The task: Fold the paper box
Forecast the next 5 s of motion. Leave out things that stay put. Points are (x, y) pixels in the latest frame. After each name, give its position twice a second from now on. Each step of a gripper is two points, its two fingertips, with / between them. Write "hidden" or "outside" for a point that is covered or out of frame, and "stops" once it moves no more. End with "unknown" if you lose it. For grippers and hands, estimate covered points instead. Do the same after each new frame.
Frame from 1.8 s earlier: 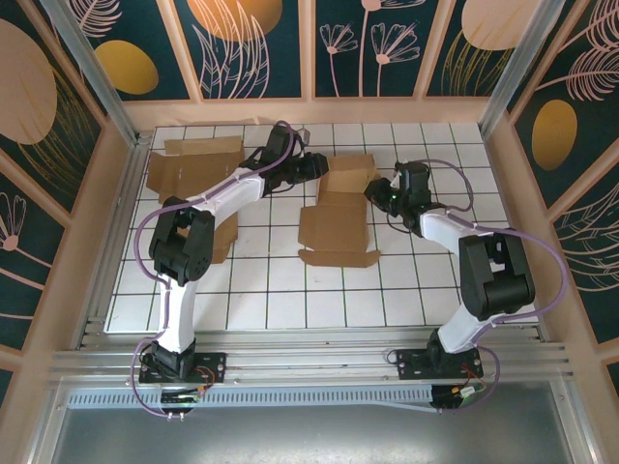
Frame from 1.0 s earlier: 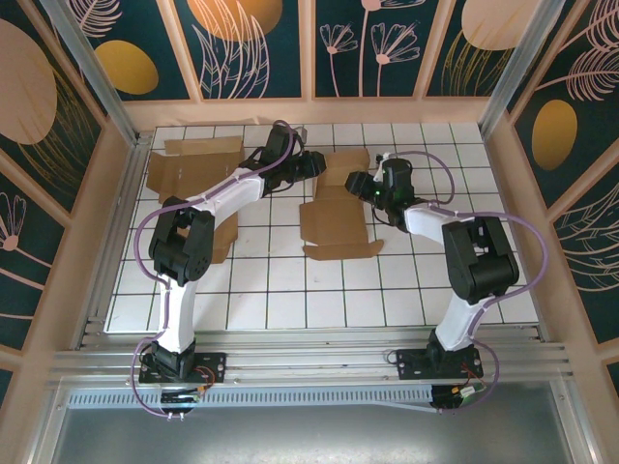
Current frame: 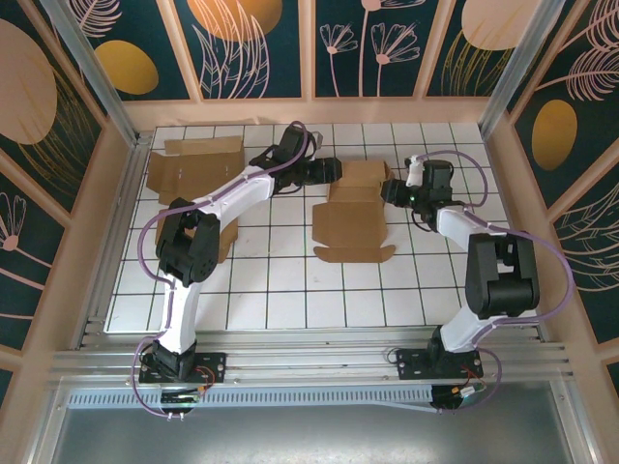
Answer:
brown cardboard box: (353, 213) (353, 203) (347, 191) (343, 189) (342, 189) (338, 190) (335, 192) (334, 195) (334, 200) (338, 202) (339, 207)
robot's left gripper: (318, 174)/(338, 172) (305, 167)/(323, 164) (370, 227)/(370, 227) (354, 212)/(354, 212) (358, 224)/(358, 224) (362, 224)/(362, 224) (345, 223)/(349, 222) (302, 108)/(321, 100) (307, 150)/(324, 145) (309, 157)/(321, 150) (309, 158)/(322, 152)
robot's right gripper: (383, 187)/(394, 189) (393, 181)/(394, 181) (392, 184)/(393, 184) (392, 184)/(393, 184) (391, 184)/(392, 184) (373, 179)/(374, 179) (374, 183)/(374, 184) (371, 184)/(371, 184) (364, 182)/(364, 182) (351, 181)/(360, 182) (367, 171)/(395, 169)

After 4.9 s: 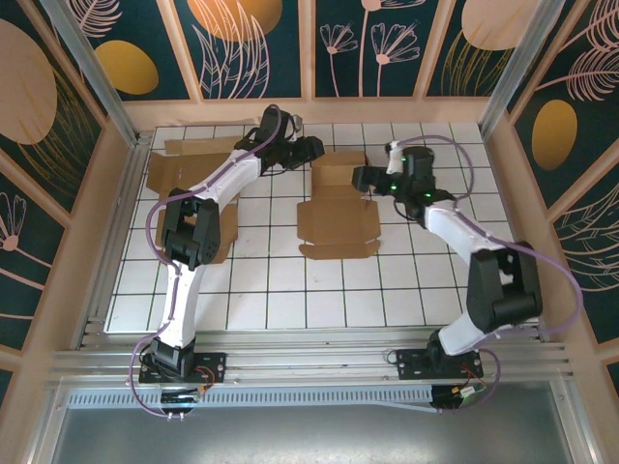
brown cardboard box: (339, 207) (339, 207) (340, 207) (343, 206) (350, 203) (349, 201) (350, 201) (351, 201) (372, 192) (400, 183) (366, 205)
robot's left gripper: (309, 158)/(321, 151) (309, 158)/(322, 152) (310, 158)/(322, 152) (311, 159)/(322, 153) (312, 159)/(324, 153) (311, 159)/(324, 153) (312, 159)/(324, 154) (312, 160)/(325, 154) (286, 139)/(311, 132) (239, 149)/(266, 148) (241, 165)/(267, 165)
robot's right gripper: (355, 174)/(383, 175) (384, 188)/(406, 181) (355, 186)/(370, 175) (354, 176)/(363, 170) (353, 168)/(361, 167) (355, 167)/(361, 166) (353, 168)/(362, 166) (364, 168)/(369, 167) (375, 159)/(375, 159) (358, 174)/(358, 173) (326, 211)/(322, 197)

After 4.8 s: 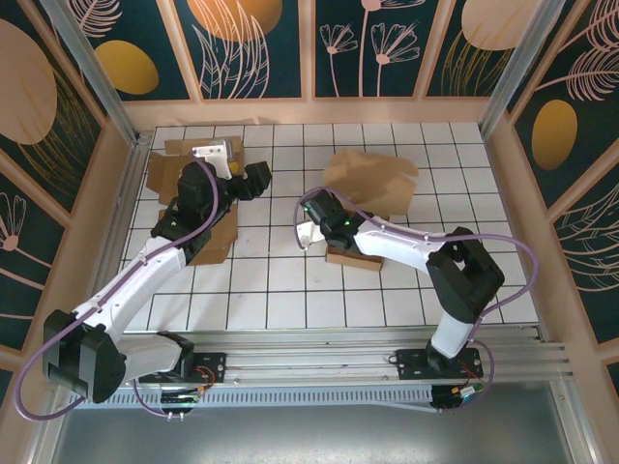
brown cardboard box: (367, 205) (365, 206) (364, 207) (363, 206) (362, 206) (360, 205) (358, 200) (354, 193) (352, 192) (353, 202) (353, 212)
robot's left gripper: (237, 164)/(264, 163) (271, 178)/(289, 183) (300, 176)/(322, 188) (327, 186)/(336, 193) (314, 183)/(327, 191) (316, 185)/(322, 189) (319, 182)/(322, 184) (323, 182)/(323, 182) (318, 172)/(318, 172) (321, 184)/(321, 184) (321, 199)/(321, 199)
robot's right gripper: (335, 218)/(329, 207) (352, 189)/(379, 172) (400, 193)/(425, 194) (395, 199)/(401, 198) (396, 194)/(399, 193) (391, 194)/(411, 190) (390, 187)/(407, 179) (392, 178)/(393, 178) (381, 180)/(381, 180) (383, 184)/(383, 184) (382, 197)/(382, 197)

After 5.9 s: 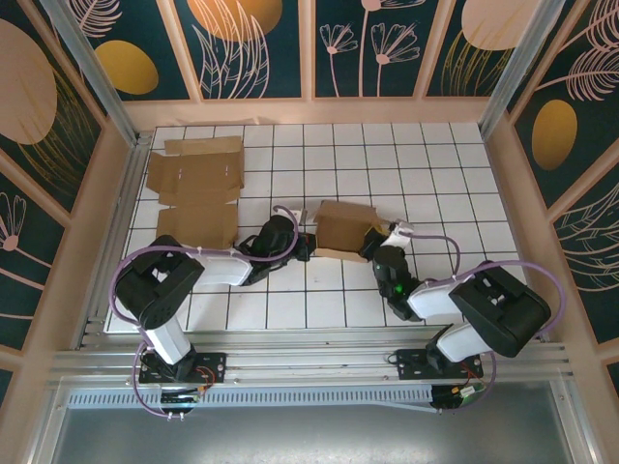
robot's left gripper: (314, 239)/(314, 239) (303, 244)/(308, 244) (288, 199)/(299, 196) (297, 215)/(311, 210) (307, 236)/(308, 236) (305, 232)/(305, 232) (316, 234)/(316, 234) (313, 237)/(315, 236) (306, 230)/(319, 226) (314, 232)/(317, 231) (305, 235)/(317, 232)
robot's right gripper: (375, 227)/(377, 228) (373, 237)/(390, 242) (384, 184)/(407, 192) (361, 217)/(378, 225) (360, 232)/(368, 236) (363, 228)/(371, 233) (362, 226)/(370, 230) (360, 227)/(371, 232) (366, 228)/(375, 232) (362, 228)/(374, 232) (359, 228)/(370, 233)

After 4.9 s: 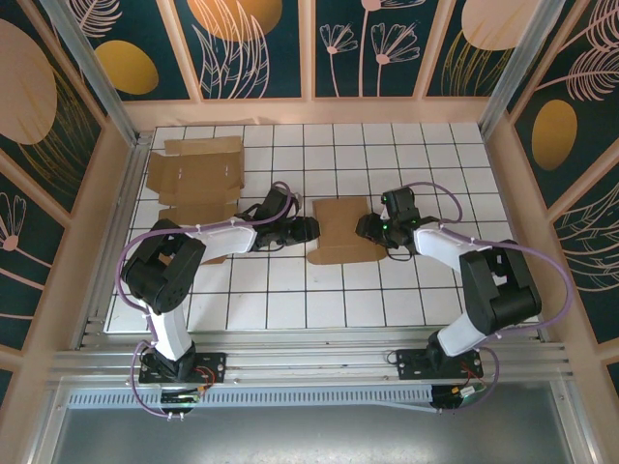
brown cardboard box: (343, 231) (345, 227) (346, 223) (345, 219) (333, 210) (321, 201) (321, 204) (329, 216) (337, 228) stops
robot's left gripper: (305, 235)/(317, 232) (289, 223)/(310, 212) (308, 230)/(325, 215) (327, 223)/(334, 215) (306, 204)/(313, 194) (300, 200)/(306, 190) (295, 202)/(302, 191) (253, 173)/(277, 158) (226, 185)/(259, 185) (231, 203)/(262, 202) (250, 204)/(280, 210)
robot's right gripper: (359, 229)/(372, 234) (361, 225)/(368, 229) (371, 223)/(376, 227) (371, 222)/(377, 228) (352, 211)/(379, 194) (328, 236)/(345, 205) (326, 216)/(334, 201) (336, 218)/(342, 201) (340, 245)/(344, 227) (333, 233)/(337, 210) (325, 216)/(331, 188)

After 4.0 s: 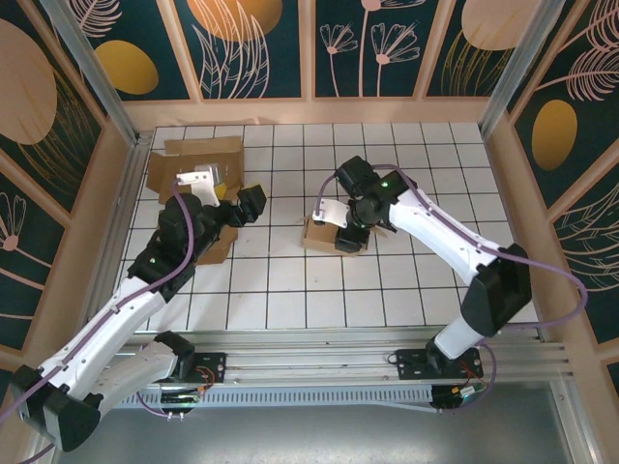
robot's left gripper: (225, 185)/(259, 184) (231, 203)/(262, 202) (249, 204)/(279, 210) (276, 189)/(301, 202) (283, 195)/(305, 207) (293, 201)/(303, 207) (299, 204)/(301, 205) (302, 205)/(302, 205) (305, 206)/(305, 206) stops
robot's right gripper: (340, 244)/(343, 227) (333, 233)/(337, 210) (325, 217)/(331, 189) (379, 189)/(394, 185) (365, 211)/(375, 211) (371, 211)/(375, 211) (365, 210)/(367, 210) stops

